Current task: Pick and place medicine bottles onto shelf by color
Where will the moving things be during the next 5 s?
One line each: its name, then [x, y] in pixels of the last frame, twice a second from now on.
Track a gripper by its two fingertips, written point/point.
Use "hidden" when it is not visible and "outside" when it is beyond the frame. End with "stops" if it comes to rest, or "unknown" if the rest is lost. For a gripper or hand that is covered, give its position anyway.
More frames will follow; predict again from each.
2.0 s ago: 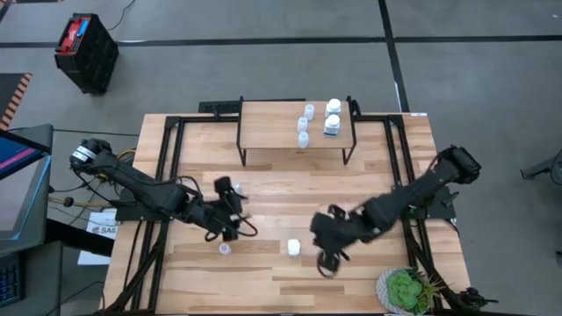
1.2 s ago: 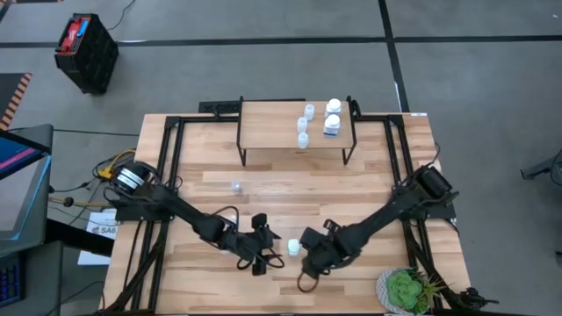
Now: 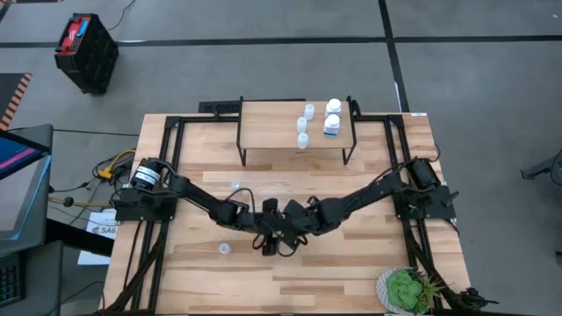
large white medicine bottle: hidden hidden hidden [306, 214] [305, 213] [303, 209] [298, 200] [292, 190] hidden hidden hidden
robot's left gripper: [290, 220]/[290, 234] [289, 204]/[291, 218] [292, 193]/[294, 206] [300, 192]/[303, 205] [286, 176]/[289, 191] [246, 175]/[249, 191] [225, 164]/[229, 180] [220, 161]/[224, 177] [212, 153]/[218, 168] stops
robot's right gripper: [291, 227]/[293, 224] [306, 213]/[308, 210] [313, 218]/[316, 215] [317, 228]/[320, 225] [320, 231]/[322, 228] [310, 231]/[313, 229] [300, 219]/[303, 217] [280, 214]/[281, 211] [290, 205]/[292, 202] [289, 210]/[291, 208] [296, 200]/[299, 198]

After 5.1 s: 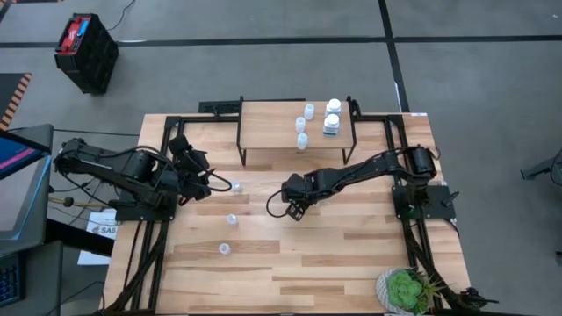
robot's right gripper: [300, 200]/[302, 197] [320, 189]/[322, 186] [327, 175]/[330, 172] [322, 172]/[324, 168] [299, 181]/[306, 164] [291, 192]/[298, 174] [296, 172]/[305, 154] [297, 161]/[306, 144] [299, 150]/[309, 134] [299, 141]/[310, 126] [301, 136]/[313, 122]

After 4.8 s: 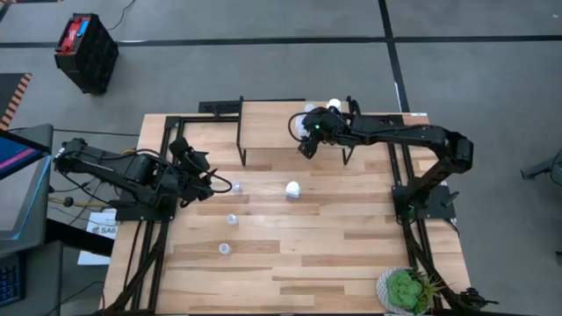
large white medicine bottle: [293, 190] [293, 190] [293, 190] [293, 190] [293, 190] [295, 188] [297, 186] [303, 178] [315, 159] [327, 140] [332, 133]
robot's right gripper: [301, 137]/[313, 123] [299, 142]/[310, 128] [304, 170]/[313, 154] [293, 189]/[300, 172] [288, 192]/[294, 175] [289, 195]/[295, 179] [291, 192]/[294, 183] [308, 175]/[312, 166] [326, 148]/[329, 137] [331, 140]/[335, 129] [331, 139]/[335, 126]

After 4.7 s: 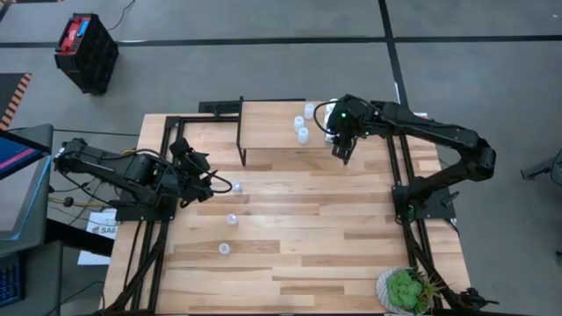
robot's left gripper: [209, 155]/[217, 169] [209, 155]/[217, 169] [209, 156]/[217, 170] [209, 156]/[217, 170] [209, 155]/[217, 169] [209, 155]/[217, 169] [216, 151]/[224, 165] [255, 133]/[262, 149] [278, 114]/[283, 124] [281, 112]/[283, 118] [277, 114]/[280, 120]
robot's right gripper: [331, 139]/[335, 127] [330, 138]/[334, 124] [331, 141]/[336, 127] [337, 161]/[340, 147] [331, 161]/[334, 147] [333, 151]/[337, 138] [341, 170]/[343, 156] [352, 171]/[354, 156] [361, 174]/[363, 159] [363, 176]/[365, 161] [366, 176]/[369, 161]

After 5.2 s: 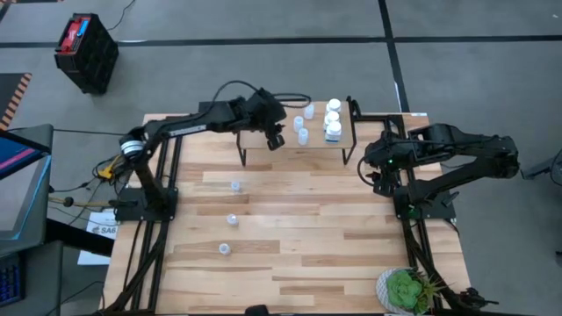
robot's left gripper: [281, 120]/[283, 125] [290, 121]/[292, 127] [291, 122]/[294, 127] [286, 131]/[287, 137] [265, 158]/[265, 164] [243, 172]/[243, 179] [229, 180]/[231, 191] [235, 177]/[237, 192] [238, 181]/[240, 196] [238, 184]/[239, 192] [251, 174]/[251, 182]

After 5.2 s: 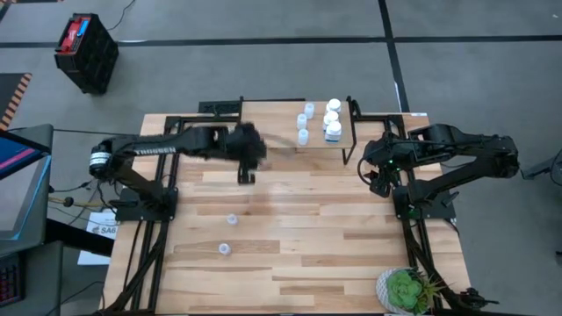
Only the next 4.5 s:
robot's left gripper: [261, 152]/[261, 159] [259, 101]/[261, 107] [259, 107]/[261, 113] [256, 102]/[261, 112] [264, 96]/[269, 108] [269, 134]/[267, 148] [249, 161]/[246, 173] [230, 190]/[228, 203] [238, 196]/[238, 209] [234, 207]/[232, 221]

